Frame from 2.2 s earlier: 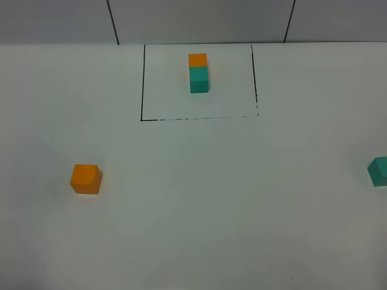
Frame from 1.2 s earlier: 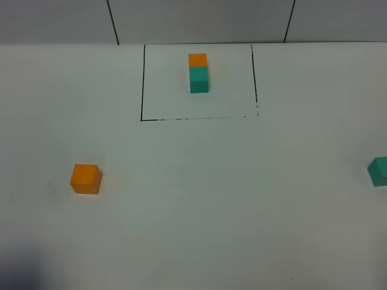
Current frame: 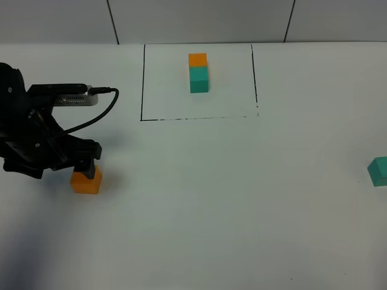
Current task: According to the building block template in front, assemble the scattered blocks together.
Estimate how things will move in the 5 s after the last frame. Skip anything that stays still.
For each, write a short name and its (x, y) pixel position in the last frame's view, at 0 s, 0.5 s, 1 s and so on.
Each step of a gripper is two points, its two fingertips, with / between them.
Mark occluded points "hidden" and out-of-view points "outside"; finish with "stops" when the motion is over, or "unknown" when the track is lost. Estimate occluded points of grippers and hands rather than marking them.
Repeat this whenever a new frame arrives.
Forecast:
orange cube: (86, 179) (86, 179) (86, 174) (105, 163) (157, 144) (199, 135) stops
left gripper: (38, 178)/(91, 178) (54, 186)/(103, 185) (64, 181)/(102, 182) (91, 168)/(116, 173) (150, 143)/(164, 158) (198, 131)/(201, 153) (200, 134)/(201, 157) (200, 131)/(200, 158) (200, 121)/(201, 156) (170, 105)/(185, 131) (89, 99)/(124, 118)

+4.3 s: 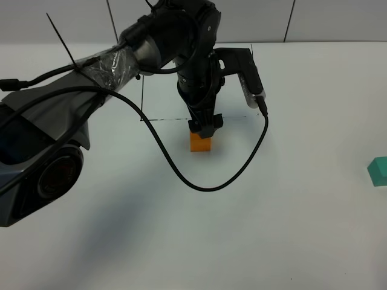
left gripper: (199, 107)/(207, 136) (118, 101)/(146, 123) (37, 95)/(85, 109) outside outside outside outside outside outside outside outside

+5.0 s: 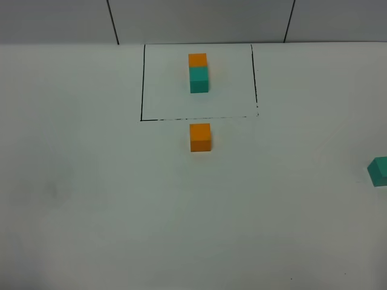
teal cube: (381, 172) (381, 172) (381, 172) (381, 172) (381, 172) (381, 172) (381, 172) (376, 167) (346, 145) (310, 129) (259, 133)
right gripper: outside outside outside (376, 185)/(386, 171) (367, 181)/(386, 167) (365, 179)/(386, 164) (365, 182)/(386, 167) (368, 183)/(381, 170) (346, 167)/(352, 147) (319, 155)/(318, 130) (274, 158)/(269, 132)

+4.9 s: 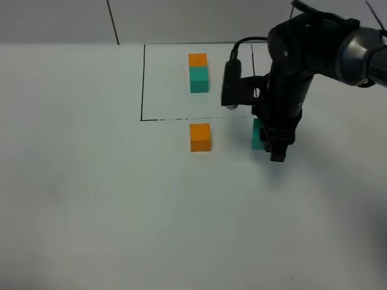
teal cube: (262, 134) (241, 125) (235, 131) (230, 136) (227, 135) (223, 136) (220, 137) stops
right gripper: (277, 161)/(272, 134) (257, 147)/(252, 124) (252, 151)/(245, 128) (247, 155)/(240, 132) (243, 155)/(237, 132) (239, 157)/(234, 133) (236, 158)/(231, 134) (235, 158)/(229, 135) (230, 159)/(226, 130) (247, 129)/(245, 102) (300, 117)/(286, 97)

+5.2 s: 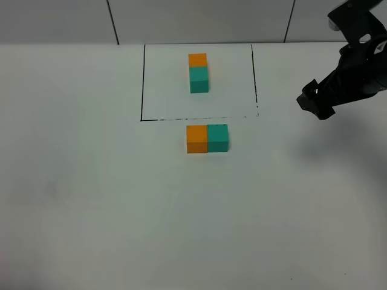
teal cube: (218, 138) (218, 138) (218, 138) (218, 138) (218, 138) (218, 138) (216, 140) (211, 147) (205, 154) (199, 150) (199, 150)
right gripper: (320, 118)/(301, 100) (311, 122)/(292, 106) (220, 137)/(219, 112) (206, 155)/(209, 122) (205, 157)/(208, 125) (207, 158)/(207, 129) (206, 158)/(209, 136) (200, 157)/(213, 145) (193, 157)/(218, 155) (186, 152)/(212, 153) (187, 152)/(212, 153)

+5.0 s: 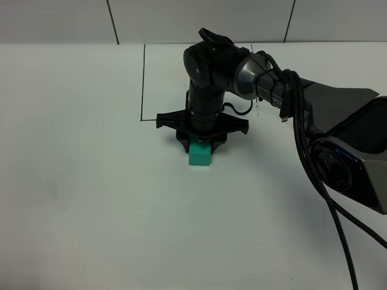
right gripper: (187, 152)/(212, 153) (188, 153)/(213, 153) (177, 151)/(220, 153) (167, 137)/(221, 137) (218, 87)/(273, 88) (301, 91)/(323, 79) (357, 99)/(362, 79) outside outside outside outside

